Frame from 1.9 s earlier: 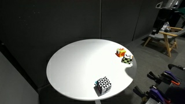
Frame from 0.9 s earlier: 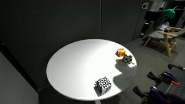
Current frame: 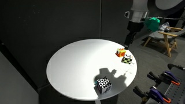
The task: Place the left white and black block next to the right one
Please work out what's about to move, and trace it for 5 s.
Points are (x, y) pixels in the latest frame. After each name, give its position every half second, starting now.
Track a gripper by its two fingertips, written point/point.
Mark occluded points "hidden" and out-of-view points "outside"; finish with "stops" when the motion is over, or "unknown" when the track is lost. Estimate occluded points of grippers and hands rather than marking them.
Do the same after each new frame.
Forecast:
gripper: (131, 44)/(127, 49) (128, 55)/(122, 62) (129, 61)/(123, 69) (129, 61)/(123, 69) (127, 61)/(122, 70) (121, 65)/(115, 74) (116, 70)/(109, 79) (113, 73)/(106, 82) (112, 76)/(106, 85) stops

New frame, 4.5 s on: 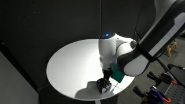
gripper: (112, 78)/(106, 86) (112, 78)/(105, 86) (112, 78)/(105, 87) (110, 80)/(106, 85) (108, 80)/(107, 81) (108, 77)/(108, 77) (107, 75)/(106, 75) (107, 75)/(106, 75) (107, 75)/(106, 76) (107, 75)/(106, 76) (110, 73)/(103, 78)

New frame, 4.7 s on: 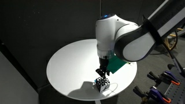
gripper: (108, 74)/(105, 77) (111, 72)/(102, 78) (112, 74)/(103, 81) (111, 76)/(102, 83) (109, 76)/(100, 83) (109, 77)/(100, 84) (109, 77)/(101, 84) (110, 77)/(101, 84) (109, 77)/(101, 84) (110, 78)/(101, 85) (107, 79)/(102, 83)

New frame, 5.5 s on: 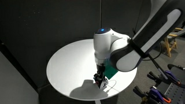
black and white triangle-patterned block: (101, 81) (101, 79) (104, 77) (107, 70) (110, 63) (115, 60) (116, 59) (117, 59) (117, 58) stops
gripper: (104, 78)/(102, 80) (103, 77)/(102, 78) (107, 73)/(107, 74) (109, 66)/(109, 67) (112, 60)/(112, 61) (117, 57)/(117, 58) (120, 56)/(119, 57) stops

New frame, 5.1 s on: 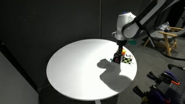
gripper: (120, 56)/(120, 56) (120, 55)/(120, 56) (120, 55)/(120, 56) (120, 55)/(120, 55) (120, 55)/(120, 55) (120, 55)/(120, 55) (119, 54)/(120, 56) (118, 52)/(122, 57) (119, 51)/(120, 57) (122, 53)/(119, 58) (129, 54)/(124, 60)

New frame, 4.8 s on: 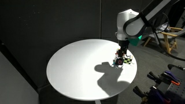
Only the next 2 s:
gripper: (126, 54)/(122, 60) (133, 54)/(128, 59) (136, 51)/(131, 57) (137, 49)/(132, 54) (137, 48)/(132, 53)

